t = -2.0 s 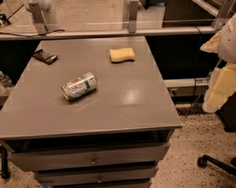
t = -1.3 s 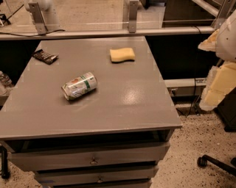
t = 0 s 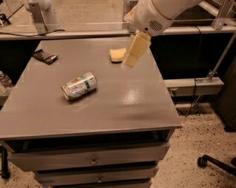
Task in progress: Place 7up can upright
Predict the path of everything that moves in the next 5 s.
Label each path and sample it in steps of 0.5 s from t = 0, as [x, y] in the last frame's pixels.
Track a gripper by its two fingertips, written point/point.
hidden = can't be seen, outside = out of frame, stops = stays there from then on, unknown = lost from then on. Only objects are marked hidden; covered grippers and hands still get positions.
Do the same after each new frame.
white and green 7up can: [79, 86] [79, 86] [79, 86] [79, 86] [79, 86] [79, 86] [79, 86] [79, 86] [79, 85] [79, 81] [79, 77]
robot gripper with yellow fingers: [125, 68]/[125, 18] [116, 77]/[111, 27] [107, 86]/[97, 36] [100, 94]/[85, 49] [94, 99]/[76, 58] [88, 102]/[71, 64] [81, 106]/[66, 69] [80, 102]/[69, 75] [78, 98]/[72, 80] [78, 93]/[72, 75] [77, 89]/[73, 71]

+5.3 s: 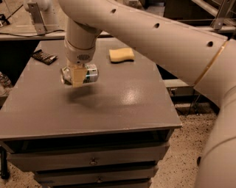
white and green 7up can: [79, 75] [79, 66] [84, 62] [92, 61] [101, 63] [110, 65] [114, 68] [117, 72] [119, 74] [121, 74] [122, 74]
robot gripper with yellow fingers: [77, 86]/[73, 68] [75, 77]/[71, 57] [77, 72]/[77, 51] [84, 69]/[87, 48] [93, 69]/[98, 49] [100, 69]/[109, 50] [105, 71]/[114, 55] [108, 74]/[118, 59] [111, 75]/[121, 61] [113, 76]/[123, 62] [114, 76]/[124, 62]

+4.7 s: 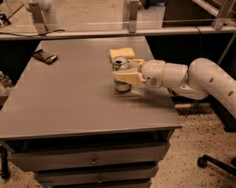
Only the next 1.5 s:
robot gripper with yellow fingers: [113, 75]/[123, 62] [114, 78]/[125, 60] [116, 87]/[131, 55] [129, 76]/[145, 39]

